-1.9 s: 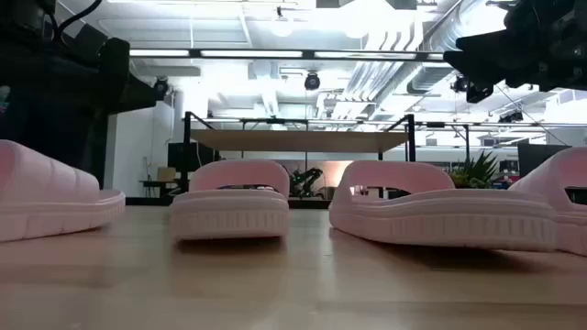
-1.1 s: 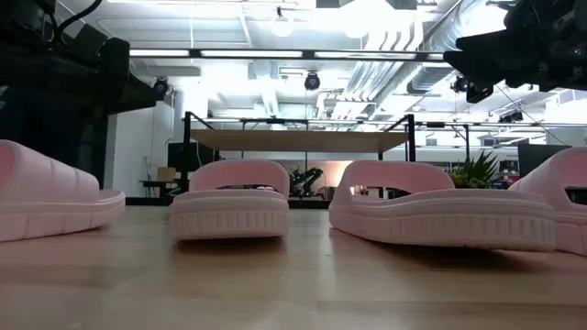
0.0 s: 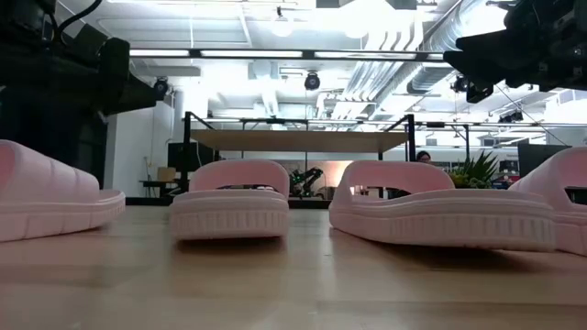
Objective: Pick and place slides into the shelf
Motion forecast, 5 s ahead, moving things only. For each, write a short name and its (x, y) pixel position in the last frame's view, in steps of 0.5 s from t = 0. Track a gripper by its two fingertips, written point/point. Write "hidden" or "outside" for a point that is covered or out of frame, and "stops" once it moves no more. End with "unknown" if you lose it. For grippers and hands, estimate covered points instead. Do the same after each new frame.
robot's left gripper: (157, 100)/(163, 96) (157, 100)/(163, 96) (157, 100)/(163, 96) (157, 100)/(163, 96) (157, 100)/(163, 96) (157, 100)/(163, 96) (157, 100)/(163, 96) (157, 100)/(163, 96) (163, 98)/(167, 91) (168, 94)/(169, 85) (168, 92)/(169, 81)

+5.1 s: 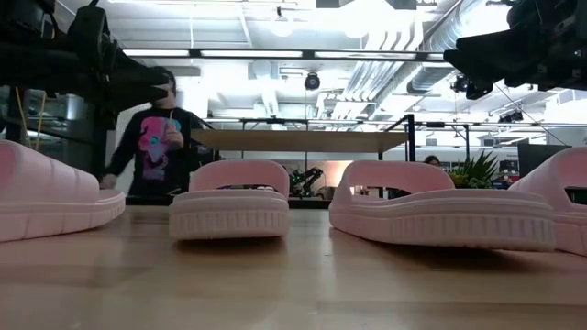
robot's left gripper: (168, 92)/(169, 81) (169, 83)/(169, 71) (170, 59)/(168, 46) (164, 14)/outside (164, 14)/outside (164, 14)/outside (165, 16)/outside stops
robot's right gripper: (452, 49)/(442, 58) (453, 46)/(442, 57) (450, 5)/(439, 17) outside outside outside (428, 8)/(422, 4) (450, 52)/(441, 48) (481, 49)/(467, 49) (519, 65)/(495, 67) outside/(551, 76)

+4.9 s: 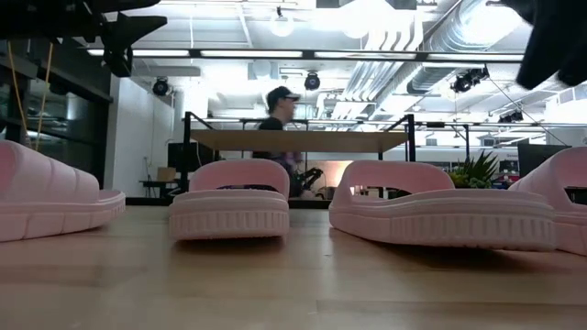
pink slide sandal: (576, 204) (576, 204) (576, 204) (576, 204) (576, 204) (576, 204) (576, 204) (574, 203) (573, 203) (567, 198) (548, 157)
robot's right gripper: (568, 83)/(530, 85) outside outside outside outside outside outside outside/(582, 166) outside outside (547, 146)/(547, 146)

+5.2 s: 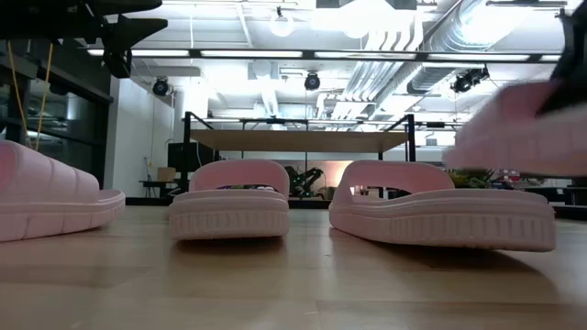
pink slide sandal: (537, 132) (509, 65) (469, 23) (445, 15) (426, 14) (406, 17) (384, 42) (364, 84) (366, 101) (364, 115) (370, 119)
robot's left gripper: (167, 21)/(161, 5) (167, 21)/(162, 5) (167, 21)/(162, 5) (167, 21)/(162, 6) (167, 21)/(162, 6) (164, 14)/outside (164, 10)/outside (163, 1)/outside stops
robot's right gripper: (532, 114)/(532, 114) (489, 53)/(489, 53) (450, 17)/(450, 17) (433, 1)/(433, 1) (429, 0)/(429, 0) (398, 28)/(398, 28) (379, 56)/(379, 56) (356, 92)/(356, 92) (363, 102)/(363, 102) (359, 118)/(359, 118) (367, 123)/(367, 123)

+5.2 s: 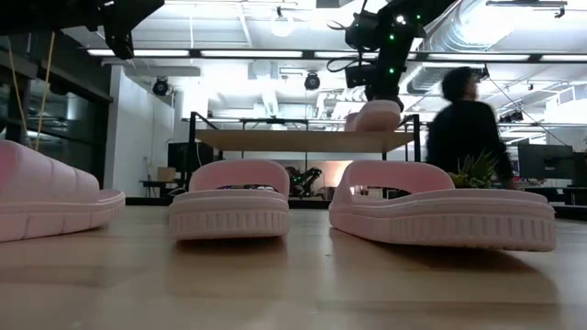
pink slide sandal: (373, 120) (375, 120) (380, 114) (383, 112) (386, 110) (388, 112) (391, 117) stops
wooden shelf with black frame: (305, 158) (308, 158) (312, 158) (314, 158) stops
robot's right gripper: (371, 124)/(371, 124) (372, 124)/(372, 124) (377, 113)/(377, 113) (379, 115)/(379, 115) (381, 116)/(381, 116) (383, 118)/(383, 118) (383, 120)/(383, 119) (379, 120)/(379, 117) (388, 122)/(388, 118) (398, 122)/(398, 118) (393, 124)/(392, 120)

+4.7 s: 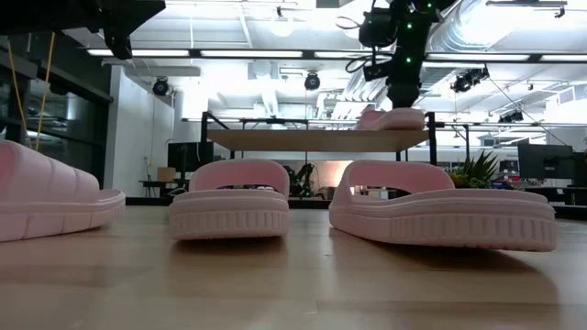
robot's left gripper: (164, 1)/outside (165, 3)/outside (165, 3)/outside (165, 3)/outside (165, 3)/outside (165, 3)/outside outside outside (157, 1)/outside (144, 8)/outside (159, 54)/(145, 35)
robot's right gripper: (393, 123)/(393, 120) (396, 123)/(396, 120) (401, 124)/(401, 121) (395, 107)/(395, 105) (384, 84)/(384, 85) (380, 59)/(377, 63) (366, 19)/(362, 28) (342, 24)/(335, 34) (312, 55)/(310, 58) (300, 41)/(299, 46) (300, 45)/(302, 46)

